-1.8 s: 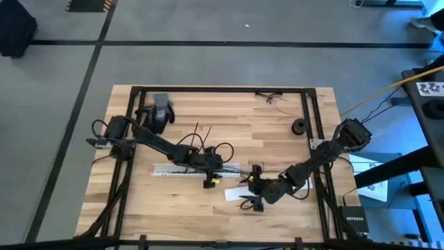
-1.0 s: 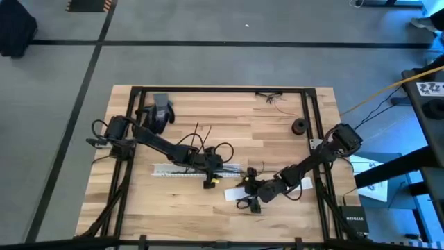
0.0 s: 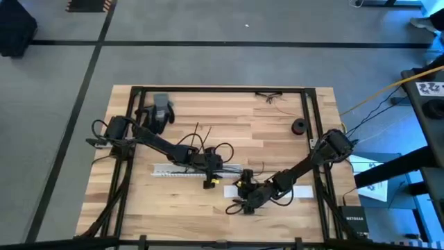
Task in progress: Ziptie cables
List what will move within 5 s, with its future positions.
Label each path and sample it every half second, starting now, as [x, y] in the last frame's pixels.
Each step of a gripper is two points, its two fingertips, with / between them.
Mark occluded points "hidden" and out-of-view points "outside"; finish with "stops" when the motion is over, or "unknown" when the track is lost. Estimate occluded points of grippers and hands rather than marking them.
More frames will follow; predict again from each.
white flat duct cover: [268, 192] [270, 188] [272, 184] [272, 180] [271, 175] [270, 170] [270, 169] [270, 169] [271, 169] [272, 170] [271, 175]
right gripper: [234, 200]/[234, 183] [235, 194]/[237, 179] [237, 188]/[240, 174] [239, 184]/[241, 171] [240, 182]/[241, 169] [242, 181]/[240, 166] [244, 181]/[241, 166] [246, 181]/[242, 167] [245, 182]/[242, 168] [243, 178]/[242, 164] [241, 179]/[242, 165]

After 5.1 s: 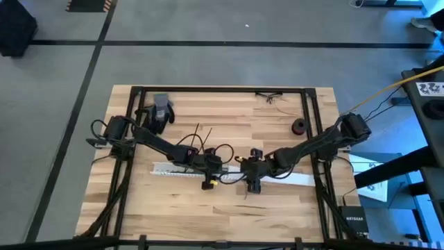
right gripper: [240, 179]/[242, 165] [238, 180]/[240, 166] [236, 180]/[238, 166] [235, 178]/[237, 164] [233, 177]/[235, 163] [230, 177]/[232, 163] [229, 178]/[231, 165] [229, 177]/[231, 165] [230, 176]/[232, 165] [234, 175]/[236, 165] [234, 175]/[236, 165]

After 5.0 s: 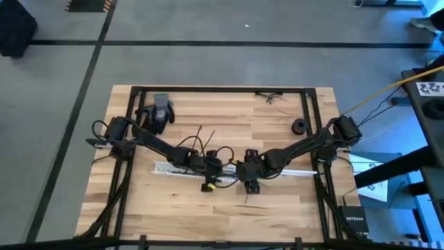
white flat duct cover: [272, 172] [272, 171] [271, 170] [270, 169] [267, 170] [265, 170] [264, 168] [264, 166] stops
right gripper: [234, 175]/[236, 165] [235, 174]/[237, 165] [235, 174]/[236, 165] [235, 173]/[236, 166] [233, 173]/[234, 167] [231, 174]/[232, 168] [230, 176]/[231, 169] [232, 176]/[233, 167] [238, 174]/[239, 163] [243, 169]/[242, 157] [243, 170]/[242, 158]

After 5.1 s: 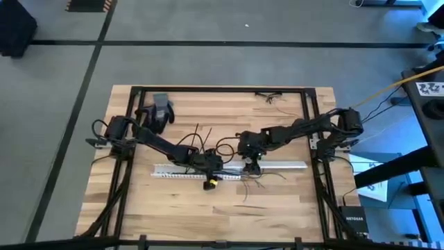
left gripper: [223, 180]/[223, 176] [223, 180]/[223, 176] [223, 180]/[223, 176] [223, 180]/[223, 176] [223, 180]/[223, 176] [223, 180]/[223, 176] [223, 180]/[223, 176] [223, 180]/[223, 176] [223, 179]/[223, 175] [223, 179]/[223, 168] [218, 175]/[222, 158]

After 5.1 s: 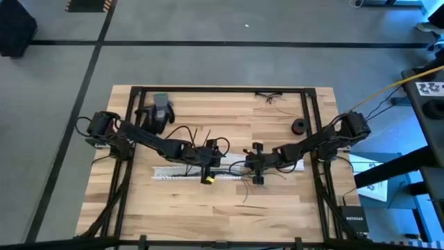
white flat duct cover: [262, 162] [262, 159] [261, 157] [261, 161] [261, 162] [261, 164] [260, 160] [258, 151] [256, 143] [257, 140] [259, 139]
left gripper: [217, 174]/[222, 156] [219, 170]/[223, 152] [218, 170]/[223, 150] [214, 173]/[221, 154] [213, 175]/[221, 158] [211, 176]/[220, 161] [215, 170]/[223, 159] [222, 161]/[227, 152] [229, 151]/[232, 146] [232, 148]/[234, 144] [233, 147]/[234, 144]
right gripper: [244, 169]/[244, 153] [245, 165]/[246, 150] [246, 160]/[249, 146] [245, 163]/[249, 151] [243, 164]/[247, 155] [242, 165]/[245, 159] [240, 160]/[243, 158] [238, 151]/[241, 152] [236, 141]/[238, 146] [236, 137]/[239, 145] [236, 135]/[240, 145]

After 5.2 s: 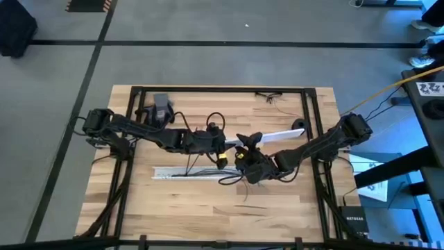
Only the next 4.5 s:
white flat duct cover: [259, 138] [260, 138] [264, 135] [260, 136] [258, 140] [265, 160] [268, 168] [274, 167] [282, 166] [287, 170]
left gripper: [234, 147]/[234, 144] [234, 147]/[234, 144] [237, 144]/[238, 142] [232, 149]/[231, 143] [222, 155]/[221, 146] [219, 169]/[222, 158] [222, 175]/[226, 164] stops
right gripper: [237, 135]/[240, 145] [237, 135]/[240, 145] [239, 130]/[241, 144] [236, 133]/[239, 146] [233, 140]/[237, 152] [235, 165]/[236, 160] [234, 175]/[234, 161] [232, 175]/[232, 161] [235, 174]/[235, 160] [240, 177]/[240, 163]

